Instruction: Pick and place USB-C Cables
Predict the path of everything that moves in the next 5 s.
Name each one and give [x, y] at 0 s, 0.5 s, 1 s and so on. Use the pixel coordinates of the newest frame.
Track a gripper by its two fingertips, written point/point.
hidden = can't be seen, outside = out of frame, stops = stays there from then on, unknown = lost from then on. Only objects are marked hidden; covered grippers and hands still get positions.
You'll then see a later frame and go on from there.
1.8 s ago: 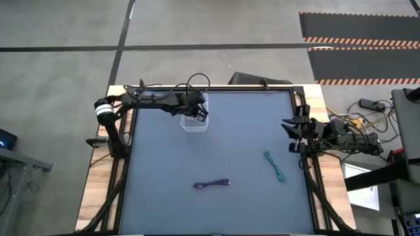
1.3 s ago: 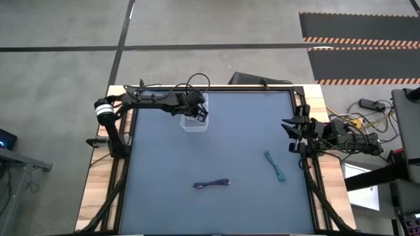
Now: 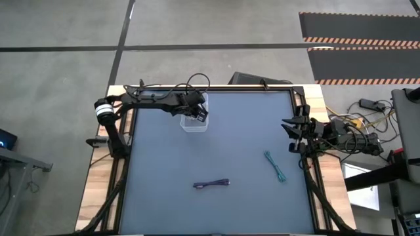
robot's left gripper: [196, 109]/[199, 111] [199, 106]/[201, 107] [207, 127]/[208, 130] [208, 149]/[208, 153] [203, 151]/[203, 155] [196, 147]/[196, 151] stops
robot's right gripper: [279, 125]/[279, 122] [277, 125]/[277, 123] [274, 128]/[274, 125] [262, 138]/[262, 136] [255, 142]/[255, 141] [257, 145]/[257, 143] [266, 154]/[268, 152] [272, 162]/[274, 161] [270, 164]/[274, 160] [269, 164]/[273, 160] [269, 164]/[270, 163]

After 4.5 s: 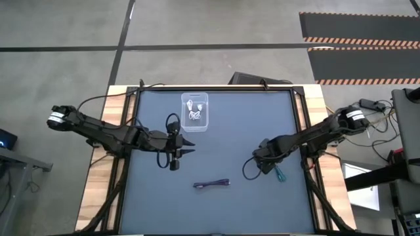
teal bundled cable: [275, 167] [275, 166] [269, 163] [258, 155] [241, 148] [234, 146] [234, 147] [226, 148] [219, 149] [215, 149] [212, 148]
robot's left gripper: [194, 146]/[194, 150] [194, 145]/[194, 149] [192, 143]/[192, 147] [187, 140]/[187, 145] [189, 141]/[189, 145] [190, 140]/[190, 144] [198, 142]/[199, 146] [208, 145]/[208, 149] [209, 147]/[209, 151] [210, 143]/[210, 153] [212, 145]/[212, 154]
robot's right gripper: [269, 164]/[273, 160] [269, 164]/[270, 163] [266, 161]/[266, 161] [253, 153]/[253, 153] [237, 147]/[237, 147] [231, 144]/[231, 144] [232, 144]/[232, 144] [225, 146]/[225, 146] [217, 147]/[217, 147] [210, 148]/[210, 148] [208, 146]/[208, 146]

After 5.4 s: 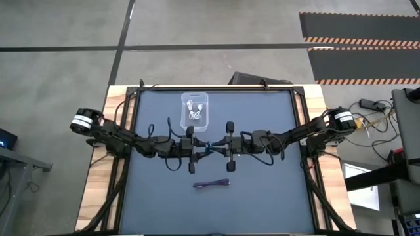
teal bundled cable: [209, 148] [209, 147] [209, 147] [209, 145] [206, 134] [203, 121] [200, 108] [198, 106] [196, 108] [193, 110] [192, 111]
robot's left gripper: [213, 147]/[213, 152] [213, 149]/[213, 150] [213, 149]/[213, 150] [213, 147]/[213, 148] [212, 139]/[213, 140] [207, 127]/[207, 127] [198, 115]/[198, 115] [194, 109]/[195, 109] [204, 108]/[205, 108] [194, 107]/[195, 107] [194, 106]/[194, 106]
robot's right gripper: [207, 146]/[207, 146] [207, 147]/[207, 145] [210, 149]/[210, 142] [223, 143]/[223, 135] [235, 134]/[235, 126] [238, 131]/[238, 125] [245, 129]/[246, 123] stops

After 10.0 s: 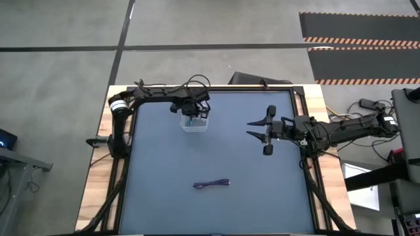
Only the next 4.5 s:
robot's left gripper: [194, 115]/[195, 115] [194, 115]/[195, 115] [194, 115]/[196, 115] [195, 115]/[196, 116] [193, 115]/[198, 116] [194, 109]/[199, 111] [207, 122]/[210, 127] [212, 148]/[213, 155] [209, 171]/[209, 178] [211, 182]/[211, 189]

